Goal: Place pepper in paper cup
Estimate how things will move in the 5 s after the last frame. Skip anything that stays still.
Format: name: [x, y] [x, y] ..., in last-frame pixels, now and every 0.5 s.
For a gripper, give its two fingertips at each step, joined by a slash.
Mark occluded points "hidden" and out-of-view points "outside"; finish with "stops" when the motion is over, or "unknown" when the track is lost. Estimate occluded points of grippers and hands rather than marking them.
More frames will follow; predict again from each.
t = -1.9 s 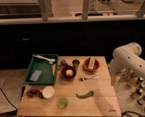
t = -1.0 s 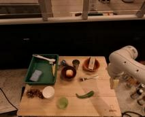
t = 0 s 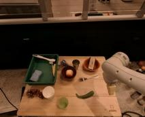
robot's right gripper: [111, 94]/[104, 77] [108, 97]/[102, 79] [106, 99]/[100, 81] [104, 100]/[98, 82] [102, 101]/[97, 82] [100, 101]/[96, 83] [97, 101]/[95, 83] [94, 101]/[93, 85] [92, 102]/[92, 86] [90, 102]/[91, 86] [89, 102]/[90, 86]

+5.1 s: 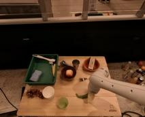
robot's right gripper: [89, 102]/[90, 87] [88, 103]/[90, 87] [87, 103]/[89, 88] [86, 104]/[89, 89] [85, 104]/[89, 89] [85, 104]/[89, 89] [85, 103]/[89, 89] [85, 103]/[89, 89] stops

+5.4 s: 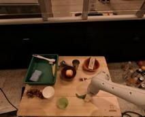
green chili pepper: [85, 95] [87, 92] [87, 90] [86, 88] [85, 85] [83, 83] [81, 78] [80, 77] [80, 84] [80, 83] [80, 82]
robot's right gripper: [86, 101]/[90, 90] [88, 97]/[89, 93] [89, 94]/[89, 93] [89, 91]/[89, 90] [87, 88]/[87, 88] [85, 86]/[85, 85] [82, 84]/[84, 77] [81, 83]/[85, 72] [80, 81]/[84, 70] [82, 81]/[87, 69] [85, 79]/[90, 68]

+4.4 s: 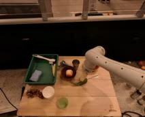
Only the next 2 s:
robot's right gripper: [81, 81]/[86, 69] [84, 79]/[89, 68] [85, 80]/[89, 68] [82, 84]/[83, 71] [81, 89]/[82, 75]

